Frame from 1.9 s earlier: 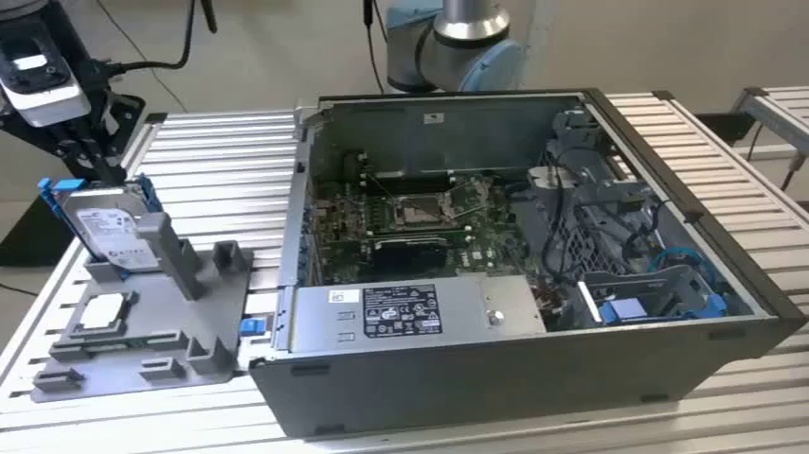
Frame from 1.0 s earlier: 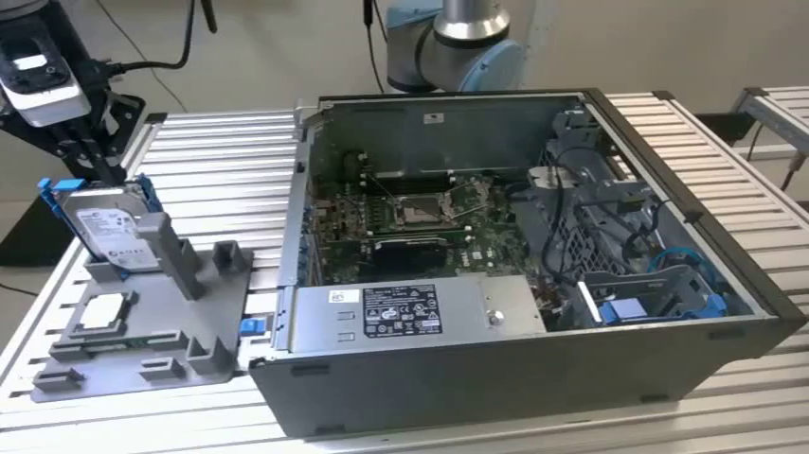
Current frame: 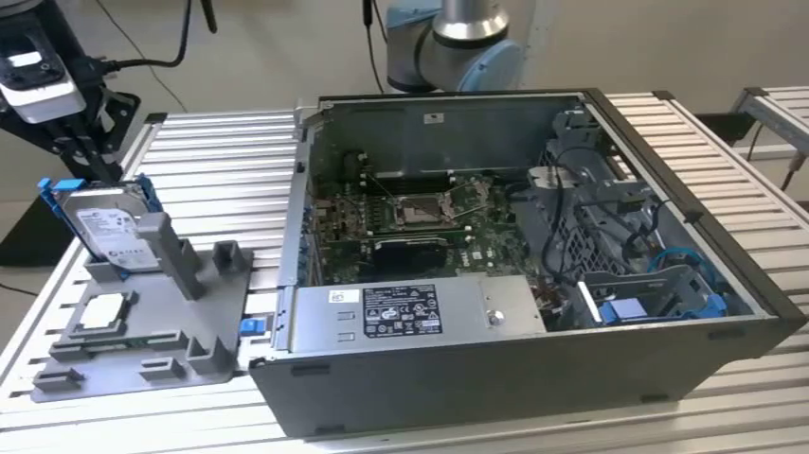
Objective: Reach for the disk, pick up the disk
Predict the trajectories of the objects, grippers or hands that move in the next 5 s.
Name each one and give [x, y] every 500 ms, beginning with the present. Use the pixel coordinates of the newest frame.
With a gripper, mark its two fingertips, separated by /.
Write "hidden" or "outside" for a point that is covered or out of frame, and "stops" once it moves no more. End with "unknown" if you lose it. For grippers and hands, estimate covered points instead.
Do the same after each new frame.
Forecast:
gripper: [109, 184]/[109, 184] [95, 180]/[95, 180] [82, 176]/[82, 176] [71, 174]/[71, 174] [68, 175]/[68, 175] [62, 178]/[62, 178] [56, 180]/[56, 180] stops

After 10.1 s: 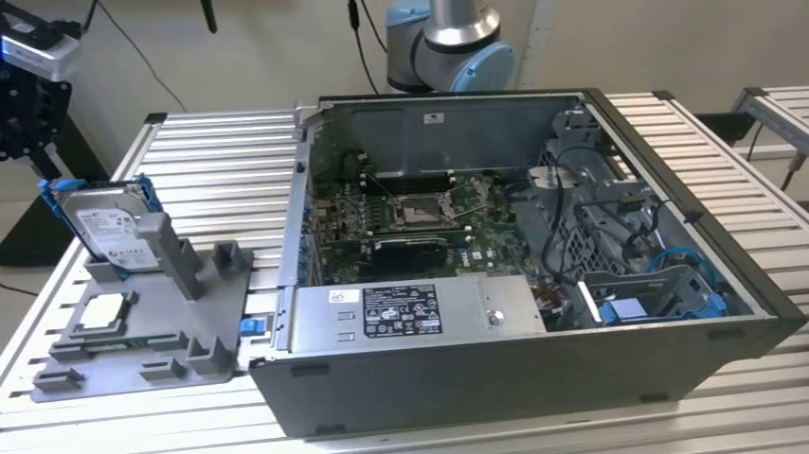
gripper: [48, 182]/[48, 182] [48, 183]/[48, 183] [47, 183]/[47, 183] [47, 183]/[47, 183] [46, 184]/[46, 184] [47, 184]/[47, 184] [50, 185]/[50, 185] [54, 185]/[54, 185] [70, 153]/[24, 203] [74, 158]/[29, 208] [77, 163]/[36, 213]

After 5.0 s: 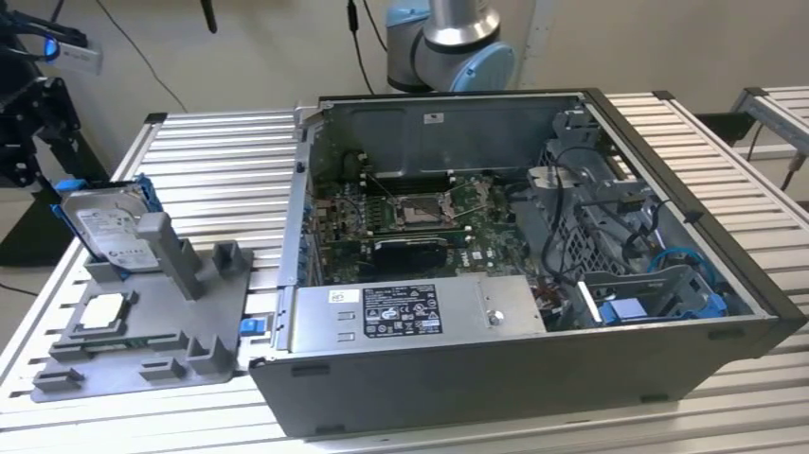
gripper: [77, 163]/[36, 213] [81, 168]/[44, 218] [85, 173]/[51, 222] [89, 178]/[57, 228] [93, 184]/[62, 233] [96, 189]/[66, 239] [100, 195]/[71, 244] [103, 200]/[76, 249] [106, 203]/[79, 252] [103, 214]/[86, 246] [99, 234]/[99, 234]

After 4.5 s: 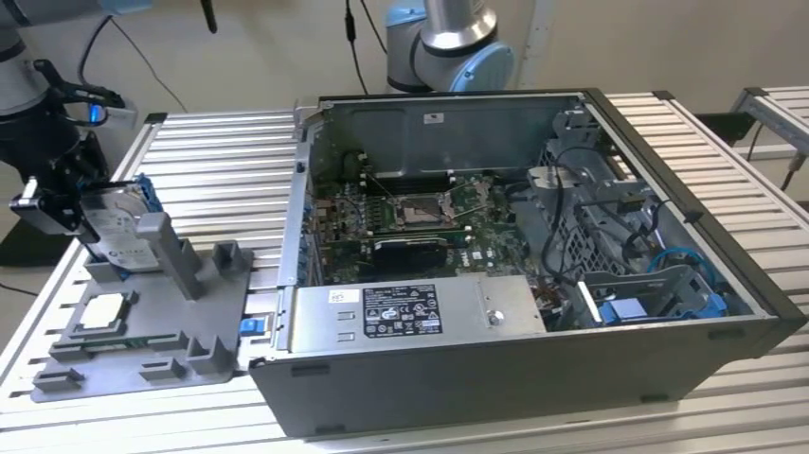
gripper: [103, 214]/[86, 246] [99, 234]/[99, 234] stops

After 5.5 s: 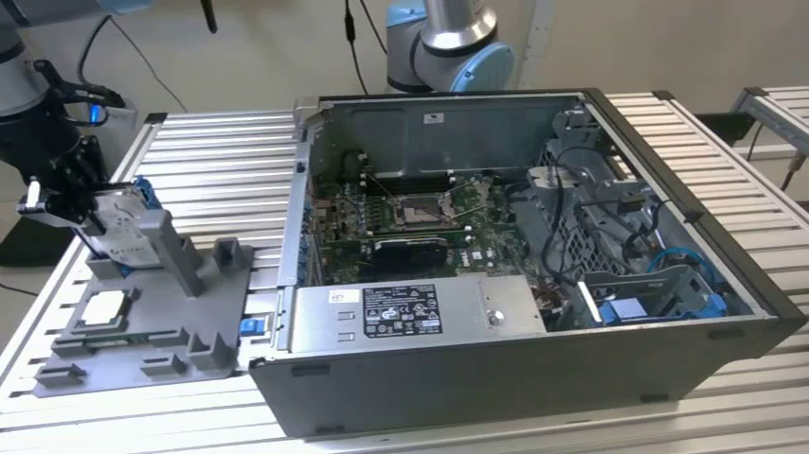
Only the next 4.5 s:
hard disk in blue caddy: [118, 226] [118, 226] [118, 225] [118, 224] [116, 221] [114, 217] [112, 214] [109, 210] [107, 207] [104, 203]
gripper: [100, 232]/[100, 232] [100, 232]/[100, 232] [100, 231]/[100, 231] [100, 231]/[100, 231] [97, 228]/[97, 228] [95, 224]/[95, 224] [92, 220]/[92, 220] [89, 217]/[89, 217] [86, 213]/[86, 213] [83, 209]/[83, 209]

